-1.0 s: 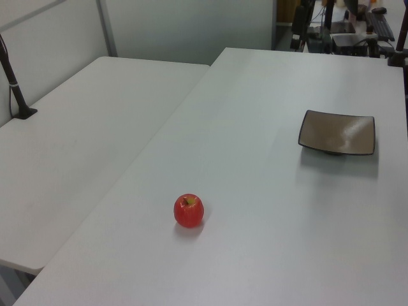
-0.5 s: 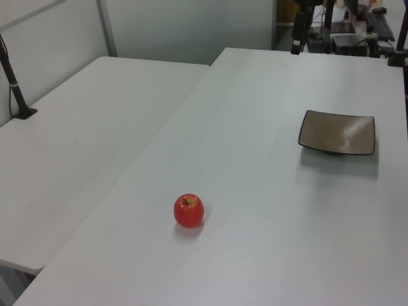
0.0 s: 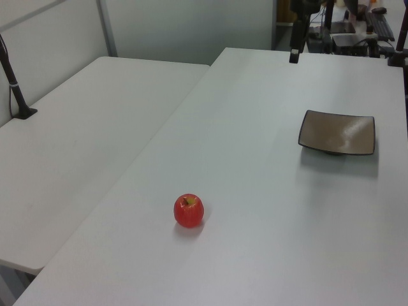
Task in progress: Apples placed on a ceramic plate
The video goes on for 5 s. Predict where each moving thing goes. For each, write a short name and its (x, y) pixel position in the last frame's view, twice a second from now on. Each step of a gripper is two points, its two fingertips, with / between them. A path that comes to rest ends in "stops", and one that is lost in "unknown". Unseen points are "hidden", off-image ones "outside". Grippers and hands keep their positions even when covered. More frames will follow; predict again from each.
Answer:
red apple: (189, 211) (189, 211) (189, 211) (189, 211) (189, 211) (189, 211) (189, 211) (188, 212) (184, 178) (206, 123) (252, 87)
gripper: (298, 54)/(293, 63) (274, 49)/(267, 58) (232, 95)/(221, 107) (205, 147)/(193, 164) (189, 179)/(179, 200) (189, 195)/(180, 218) (189, 197)/(180, 220) (187, 201)/(181, 220) (182, 176)/(174, 194) (204, 113)/(193, 126) (247, 72)/(240, 83)

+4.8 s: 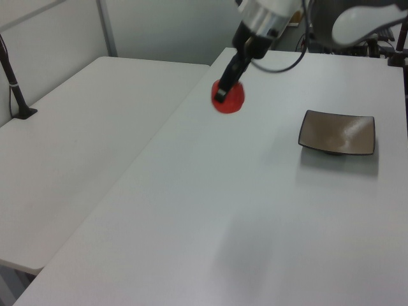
red apple: (228, 96) (280, 75) (318, 79) (330, 104) (332, 122) (334, 131) (336, 131) (340, 132) stops
gripper: (226, 89)/(216, 101) (273, 59)/(270, 69) (312, 72)/(317, 80) (324, 101)/(331, 109) (327, 122)/(334, 132) (326, 127)/(332, 138) (328, 124)/(335, 138) (325, 101)/(328, 113) (325, 49)/(320, 58) (323, 24)/(313, 31) (303, 32)/(294, 39)

